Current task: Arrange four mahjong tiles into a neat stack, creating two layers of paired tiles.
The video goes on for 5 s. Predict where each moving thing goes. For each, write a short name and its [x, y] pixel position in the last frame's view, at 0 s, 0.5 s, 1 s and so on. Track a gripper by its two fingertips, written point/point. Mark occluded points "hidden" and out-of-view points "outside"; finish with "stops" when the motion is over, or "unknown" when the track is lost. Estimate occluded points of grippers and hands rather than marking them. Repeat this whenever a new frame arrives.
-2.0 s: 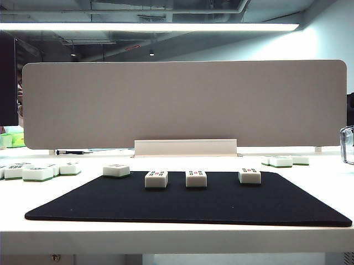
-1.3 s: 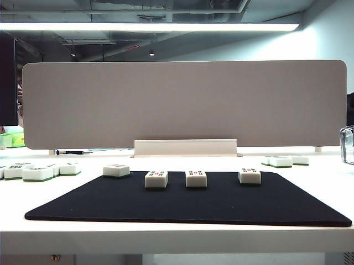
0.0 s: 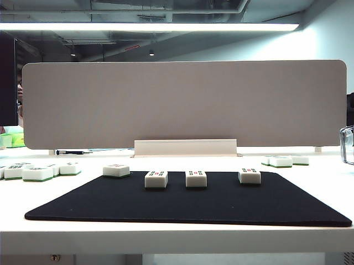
robot's left gripper: outside outside outside outside outside outside outside [25, 43]/[27, 42] [76, 73]/[79, 72] [118, 103]/[121, 102] [114, 140]/[117, 139]

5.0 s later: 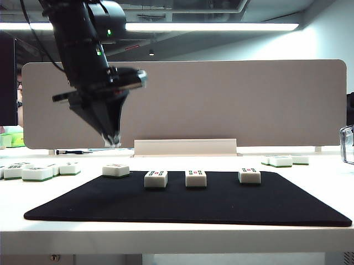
white and green mahjong tile: [156, 179] [156, 179] [166, 179] [178, 179] stops
white and green mahjong tile: [116, 171] [116, 171] [116, 171] [116, 171] [116, 171] [116, 171] [116, 171] [117, 171] [148, 137] [177, 148] [178, 164]
robot's left gripper: [114, 141]/[117, 141] [132, 169]/[133, 169] [152, 177]/[152, 177] [163, 174]/[164, 174] [118, 167]/[130, 170] [104, 158]/[129, 165] [101, 164]/[126, 167] [109, 166]/[124, 168] [148, 131]/[160, 133] [176, 139]/[182, 144] [176, 156]/[182, 161]

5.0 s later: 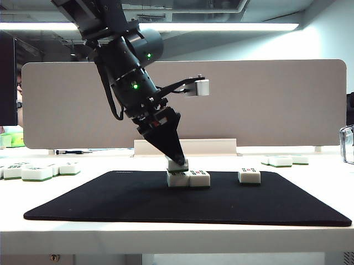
white and green mahjong tile: [249, 177] [249, 177] [249, 177] [249, 177] [249, 177] [249, 177] [249, 177] [249, 177] [249, 177] [258, 177] [267, 178]
robot's left gripper: [176, 154]/[182, 160] [177, 158]/[182, 164] [174, 159]/[183, 166] [176, 158]/[185, 166] [175, 155]/[187, 165] [214, 117]/[248, 112] [221, 149]/[258, 146] [225, 171]/[256, 166] [231, 171]/[263, 165] [244, 173]/[272, 169] [249, 170]/[268, 168]

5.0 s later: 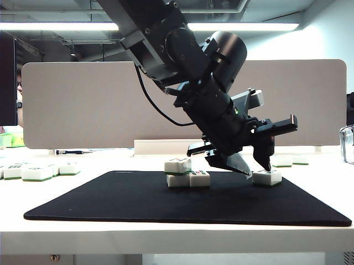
robot's left gripper: [249, 170]/[268, 168] [240, 148]/[280, 144] [247, 157]/[285, 161] [249, 168]/[278, 173] [255, 170]/[270, 173] [254, 151]/[269, 153] [224, 125]/[238, 127] [158, 111]/[174, 113] [144, 126]/[174, 124] [161, 151]/[197, 146] [172, 164]/[206, 155]

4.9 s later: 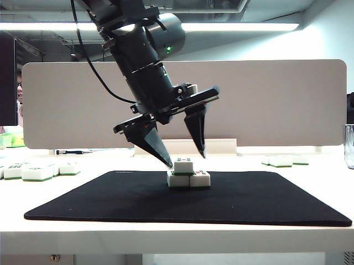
white and green mahjong tile: [184, 167] [186, 167] [187, 167] [185, 167] [181, 167] [178, 167] stops
robot's left gripper: [170, 164]/[201, 156] [169, 158]/[200, 152] [161, 151]/[192, 149] [162, 160]/[193, 159] [158, 158]/[188, 159] [158, 155]/[189, 155] [101, 116]/[130, 117] [40, 126]/[71, 129] [29, 148]/[60, 151] [15, 153]/[46, 156] [21, 169]/[51, 172]

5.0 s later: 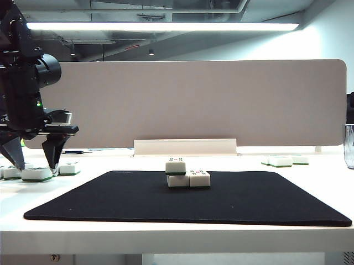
white and green mahjong tile: [37, 174] [39, 174] [48, 166] [111, 145] [175, 131] [189, 142] [202, 154] [202, 154] [202, 154] [200, 155] [198, 159]
robot's left gripper: [21, 170]/[51, 172] [22, 174]/[51, 176] [28, 174]/[47, 175] [99, 136]/[114, 134] [171, 128]/[183, 129] [192, 135]/[201, 140] [194, 150]/[202, 157] [194, 150]/[202, 157] [194, 151]/[202, 158] [191, 151]/[199, 158] [189, 149]/[200, 160]

